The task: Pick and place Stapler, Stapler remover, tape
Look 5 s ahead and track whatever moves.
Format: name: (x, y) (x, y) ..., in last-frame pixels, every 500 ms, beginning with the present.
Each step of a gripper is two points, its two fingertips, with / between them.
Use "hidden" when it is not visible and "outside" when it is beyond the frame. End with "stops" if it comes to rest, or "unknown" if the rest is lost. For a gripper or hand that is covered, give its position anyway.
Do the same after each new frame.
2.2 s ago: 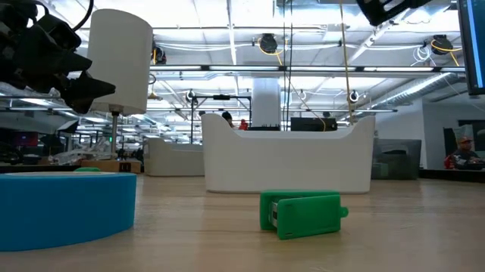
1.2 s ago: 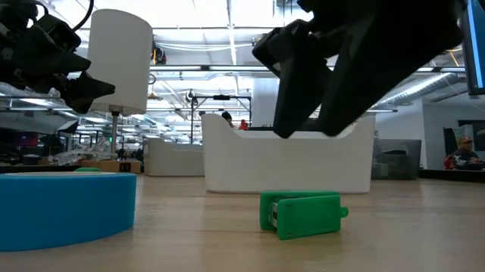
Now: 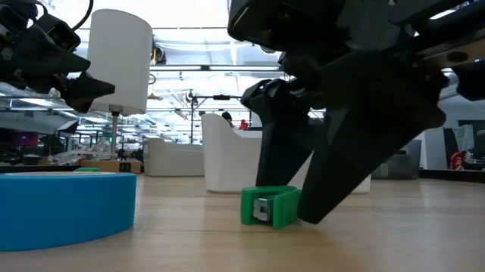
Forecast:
small green stapler: (276, 206) (267, 207) (288, 114) hidden hidden hidden hidden hidden hidden hidden hidden
robot's right gripper: (286, 228)/(255, 212) (269, 244)/(248, 229) (266, 170)/(258, 170) (311, 12)/(309, 15) (331, 4)/(334, 4) (343, 46)/(347, 45) (356, 108)/(359, 106) (362, 141)/(365, 140) (361, 156)/(364, 156) (357, 162)/(363, 161) (348, 141)/(355, 141)

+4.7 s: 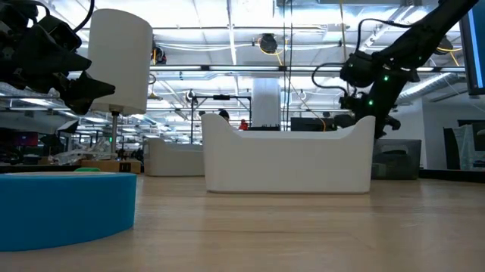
robot's left gripper: (111, 91)/(90, 69) (115, 79)/(94, 56) (116, 62)/(94, 34) (113, 93)/(96, 69) (118, 91)/(102, 69) (121, 109)/(115, 93) (88, 167)/(107, 160) (89, 167)/(115, 152) (72, 195)/(104, 181) (39, 194)/(75, 179) (47, 192)/(76, 180)
robot's right gripper: (350, 153)/(357, 153) (344, 134)/(350, 135) (335, 92)/(336, 95) (354, 76)/(353, 78) (369, 65)/(368, 66) (380, 54)/(379, 55) (381, 51)/(381, 51) (381, 51)/(381, 52) (381, 52)/(381, 52) (380, 63)/(380, 63) (380, 60)/(379, 61)

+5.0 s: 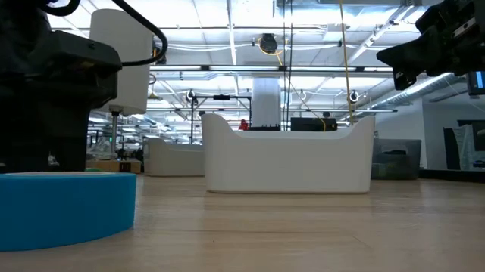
green staple remover: (87, 175) (87, 175) (87, 175) (87, 175) (87, 175) hidden hidden (86, 174) (108, 162) (128, 170) (133, 172)
robot's left gripper: (47, 192)/(76, 180) (62, 188)/(88, 176) (63, 188)/(93, 175) (60, 205)/(96, 194) (41, 209)/(78, 200) (23, 204)/(59, 199) (41, 201)/(56, 199) (52, 198)/(62, 197) (56, 197)/(59, 196) (48, 176)/(50, 176) (118, 119)/(118, 119)

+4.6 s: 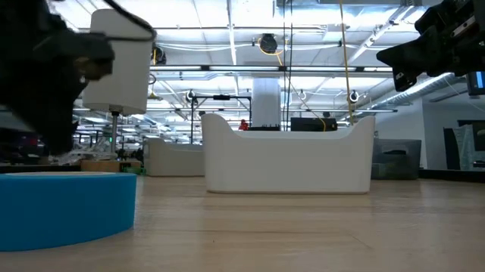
green staple remover: (133, 172) (133, 172) (133, 172) (133, 172) (133, 172) (133, 172) (133, 172) (133, 172) (133, 172) (138, 171) (143, 171)
white plastic bin: (186, 158) (186, 158) (186, 158) (186, 158) (186, 158) (186, 158) (186, 158) (188, 158) (189, 158) (191, 158) (196, 158)
robot's left gripper: (68, 152)/(68, 152) (124, 121)/(125, 121) (124, 126)/(133, 128) (126, 146)/(143, 149) (129, 147)/(143, 152) (119, 155)/(129, 163) (130, 155)/(141, 161) (132, 169)/(143, 176) (132, 171)/(143, 178) (144, 163)/(155, 169) (142, 162)/(154, 167)

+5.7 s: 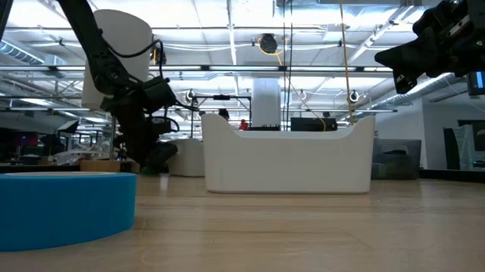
green staple remover: (149, 170) (138, 165) (148, 138) (197, 73) (242, 35) (259, 26) (261, 21) (260, 15) (259, 12) hidden (260, 3)
robot's left gripper: (146, 177)/(153, 180) (142, 181)/(146, 183) (148, 148)/(153, 147) (207, 74)/(210, 67) (249, 36)/(251, 26) (268, 27)/(271, 16) (270, 18)/(272, 6) (268, 12)/outside outside outside (267, 1)/outside
robot's right gripper: (377, 62)/(377, 63) (377, 62)/(377, 63) (377, 56)/(377, 57) (371, 43)/(370, 43) (330, 33)/(322, 34) (301, 7)/(287, 9) (260, 10)/(253, 6) (254, 11)/(250, 5) (254, 17)/(249, 11) (256, 28)/(250, 20) (256, 26)/(252, 17)

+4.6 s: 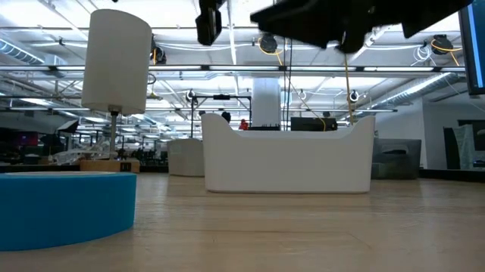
green staple remover: hidden (260, 3) (258, 1) (259, 6) (259, 2) (259, 0) (259, 0) (259, 0) (258, 0) (253, 2) (249, 3)
robot's left gripper: outside (267, 2)/outside (268, 0)/outside (267, 8)/outside outside outside outside outside outside (269, 5)/outside (269, 10)/outside
robot's right gripper: (256, 33)/(250, 25) (256, 24)/(252, 16) (256, 13)/(251, 7) outside outside (256, 3)/outside (256, 2)/outside (255, 1)/outside outside stops

